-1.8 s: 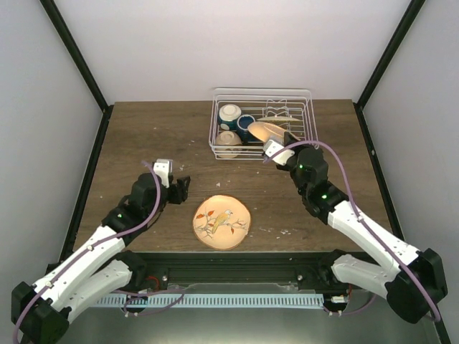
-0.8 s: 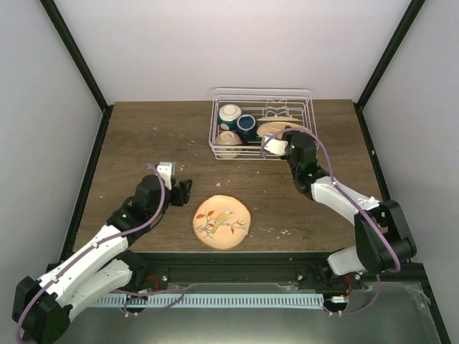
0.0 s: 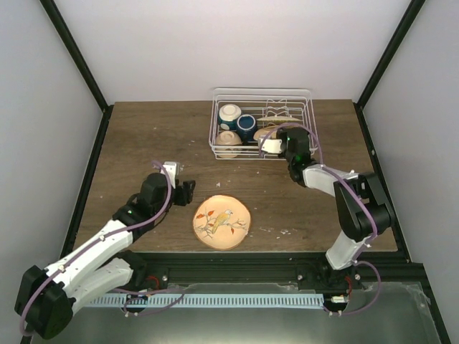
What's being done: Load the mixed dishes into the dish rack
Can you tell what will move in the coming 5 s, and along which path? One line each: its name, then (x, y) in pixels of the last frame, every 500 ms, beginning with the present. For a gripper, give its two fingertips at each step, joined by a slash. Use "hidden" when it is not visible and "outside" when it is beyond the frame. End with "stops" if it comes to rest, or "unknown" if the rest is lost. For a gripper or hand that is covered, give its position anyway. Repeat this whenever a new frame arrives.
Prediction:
peach plate with bird design: (222, 222) (222, 222) (222, 222) (222, 222) (225, 223) (226, 224) (228, 225) (232, 227) (235, 229) (230, 227) (220, 215)
robot's left gripper: (180, 181)/(195, 182) (181, 182)/(196, 184) (181, 197)/(196, 197) (182, 201)/(196, 201) (188, 206)/(202, 207) (194, 208)/(207, 209) (201, 216)/(212, 217) (207, 220)/(213, 220) (213, 224)/(214, 224) (207, 218)/(207, 218) (197, 209)/(198, 209)
robot's right gripper: (281, 130)/(281, 128) (283, 122)/(285, 109) (276, 141)/(284, 118) (266, 159)/(280, 136) (245, 153)/(268, 138) (247, 158)/(271, 144) (244, 161)/(267, 147) (244, 164)/(265, 151) (243, 166)/(263, 154) (243, 174)/(263, 166) (245, 196)/(262, 191)

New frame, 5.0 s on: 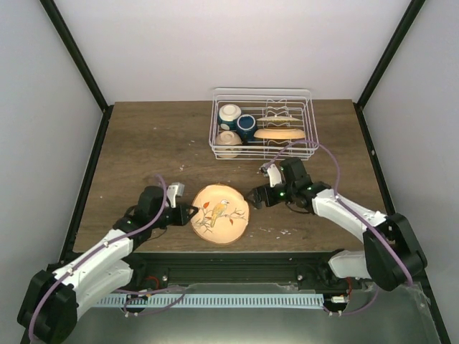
peach plate with bird design: (219, 214) (221, 215) (221, 216) (223, 213) (228, 205) (236, 200) (247, 176) (263, 155) (274, 151) (284, 147) (287, 149)
robot's left gripper: (197, 209)/(198, 209) (198, 211)/(199, 211) (200, 209)/(200, 209) (197, 208)/(201, 208) (194, 199)/(204, 199) (187, 200)/(199, 200) stops
robot's right gripper: (245, 198)/(262, 192) (238, 205)/(247, 201) (230, 212)/(234, 209) (231, 212)/(233, 211) (233, 201)/(235, 200) (247, 197)/(250, 195) (262, 171)/(265, 168) (275, 155)/(278, 151) (286, 148)/(288, 145) (291, 148)/(292, 145) (291, 150)/(292, 147)

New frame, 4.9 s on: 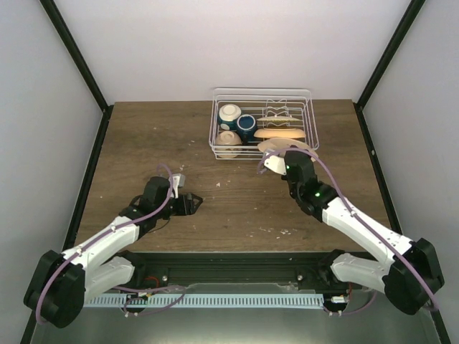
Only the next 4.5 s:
peach plate with bird design: (288, 149) (286, 149) (283, 149) (287, 145) (284, 145) (283, 144) (281, 142) stops
robot's left gripper: (190, 200)/(202, 200) (189, 202)/(202, 201) (189, 203)/(201, 203) (189, 203)/(201, 203) (189, 203)/(201, 203) (189, 204)/(201, 203) (192, 206)/(203, 206) (194, 206)/(205, 205) (193, 188)/(205, 187) (181, 169)/(195, 167)
robot's right gripper: (291, 150)/(292, 146) (288, 150)/(289, 146) (286, 148)/(286, 144) (292, 143)/(292, 139) (288, 141)/(289, 137) (290, 142)/(291, 138) (287, 138)/(291, 120) (282, 150)/(289, 126) (269, 146)/(288, 124) (290, 146)/(318, 143)

